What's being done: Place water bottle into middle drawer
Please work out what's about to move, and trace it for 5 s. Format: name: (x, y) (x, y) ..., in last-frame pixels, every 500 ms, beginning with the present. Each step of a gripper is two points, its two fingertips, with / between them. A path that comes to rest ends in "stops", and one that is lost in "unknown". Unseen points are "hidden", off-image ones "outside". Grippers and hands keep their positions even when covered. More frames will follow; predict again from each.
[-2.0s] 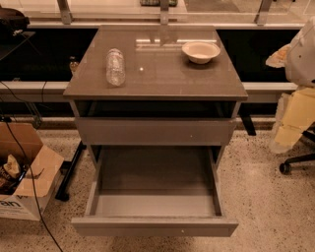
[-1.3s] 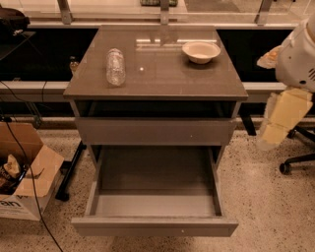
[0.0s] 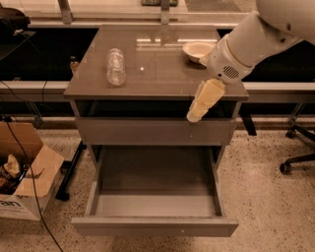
white robot gripper with yellow fingers: (191, 118)/(201, 61) (188, 118)/(200, 60) (172, 113)/(187, 54) (159, 107)/(174, 51) (149, 102)/(164, 49) (140, 97)/(157, 49) (131, 93)/(149, 48) (129, 92)/(147, 48) (121, 94)/(139, 50) (113, 93)/(134, 51) (104, 91)/(127, 51)

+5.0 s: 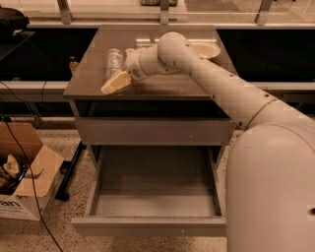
clear plastic water bottle: (116, 67) (113, 65) (111, 63) (114, 61) (123, 60) (133, 61) (143, 66) (159, 98) (165, 108) (167, 119) (172, 136)
white robot gripper with yellow fingers: (104, 91)/(127, 51) (100, 82)/(119, 52) (104, 75)/(117, 53) (112, 70)/(122, 54) (122, 70)/(132, 53) (134, 72)/(144, 54) (152, 82)/(158, 60) (170, 111)/(174, 90) (176, 121)/(180, 100) (176, 130)/(180, 111) (179, 145)/(184, 129)

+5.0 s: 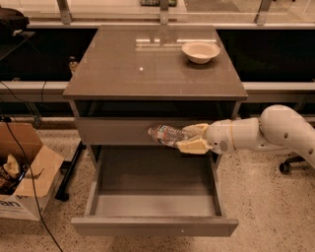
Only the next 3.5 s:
clear plastic water bottle: (172, 136) (180, 155) (188, 174) (186, 174) (177, 181) (165, 189) (157, 191) (148, 197)
white robot gripper with yellow fingers: (179, 145)/(184, 129) (185, 163)/(191, 149) (191, 182)/(199, 169) (189, 182)/(196, 170) (180, 189)/(188, 177) (168, 197)/(176, 186) (159, 197)/(167, 187) (154, 201)/(165, 187)

